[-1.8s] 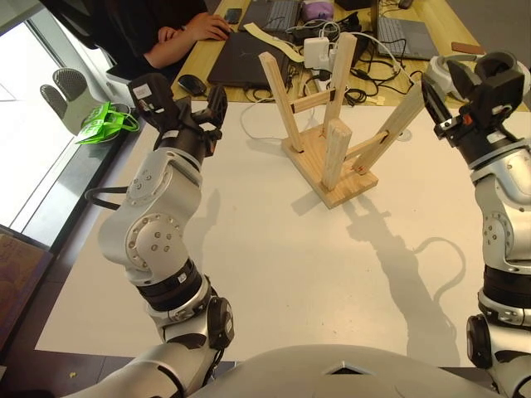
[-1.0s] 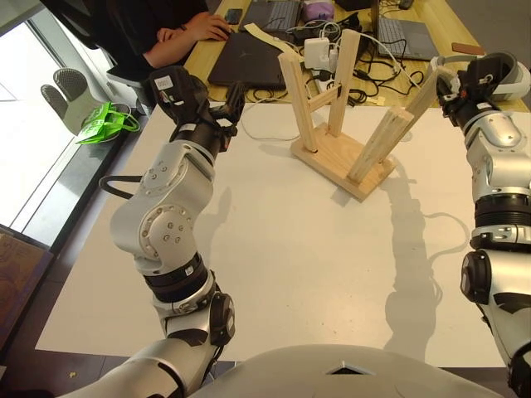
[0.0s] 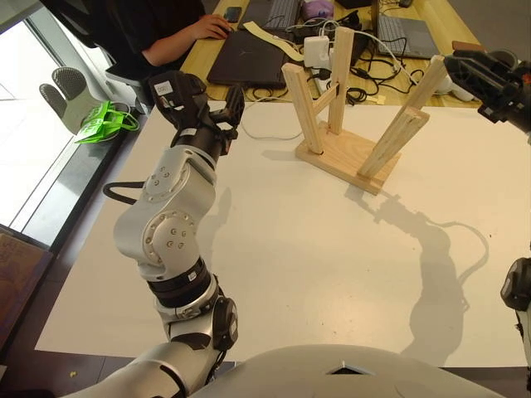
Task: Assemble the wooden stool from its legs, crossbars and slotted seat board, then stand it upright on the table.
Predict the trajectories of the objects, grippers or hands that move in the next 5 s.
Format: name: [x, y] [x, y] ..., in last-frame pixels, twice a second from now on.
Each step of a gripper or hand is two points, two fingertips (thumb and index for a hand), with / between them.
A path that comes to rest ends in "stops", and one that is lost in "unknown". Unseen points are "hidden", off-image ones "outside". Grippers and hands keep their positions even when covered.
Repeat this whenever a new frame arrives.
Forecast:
wooden stool: [356, 124] [356, 124] [365, 121] [387, 114] [405, 111] [409, 121] [412, 132] [411, 136] [409, 138] [408, 140] [403, 150]
left gripper: [189, 86]/[237, 85] [203, 91]/[250, 91] [210, 93]/[256, 93] [207, 89]/[253, 89] [204, 86]/[251, 85] [204, 86]/[251, 85] [204, 86]/[251, 85] [204, 86]/[251, 85] [205, 87]/[252, 86] [208, 89]/[255, 89] [210, 90]/[257, 90]
right gripper: [444, 61]/[455, 51] [408, 107]/[427, 92] [397, 126]/[420, 111] [426, 105]/[445, 96] [450, 92]/[464, 88] [450, 112]/[463, 108] [450, 132]/[462, 128] [389, 143]/[403, 140] [390, 91]/[405, 88] [433, 53]/[446, 48] [394, 125]/[403, 120]

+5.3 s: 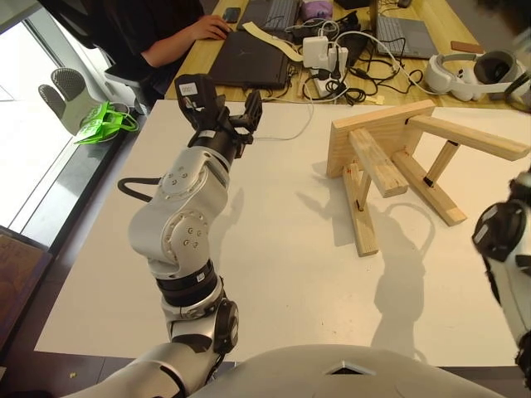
wooden stool: [398, 160] [398, 160] [384, 163] [370, 166] [356, 168] [343, 165] [347, 122] [350, 112] [352, 113] [363, 108] [363, 108]
left gripper: [210, 90]/[257, 90] [208, 93]/[255, 93] [218, 93]/[265, 94] [228, 93]/[275, 95] [236, 94]/[283, 96] [236, 93]/[283, 95] [232, 91]/[279, 93] [223, 87]/[270, 88] [213, 82]/[260, 83] [208, 83]/[255, 82] [203, 131]/[245, 131]
right gripper: outside [475, 124]/[485, 118] [451, 132]/[461, 127] [427, 140]/[436, 135] [402, 145]/[411, 142] [375, 140]/[386, 138] [369, 106]/[383, 105] [376, 118]/[394, 112] [383, 144]/[407, 130] [465, 83]/[509, 81] [401, 104]/[443, 100]
human hand on the left: [219, 18]/[231, 29] [217, 16]/[230, 26] [217, 16]/[230, 25] [217, 16]/[229, 25] [206, 17]/[214, 23] [155, 21]/[139, 16] [157, 49]/[158, 54] [159, 42]/[170, 50] [157, 24]/[174, 33] [209, 13]/[221, 23] [219, 21]/[231, 30]
human hand on the right: outside outside outside outside outside [148, 8]/[162, 0] [170, 12]/[186, 24] [159, 11]/[165, 20] [138, 8]/[130, 7] outside [272, 7]/[280, 3]

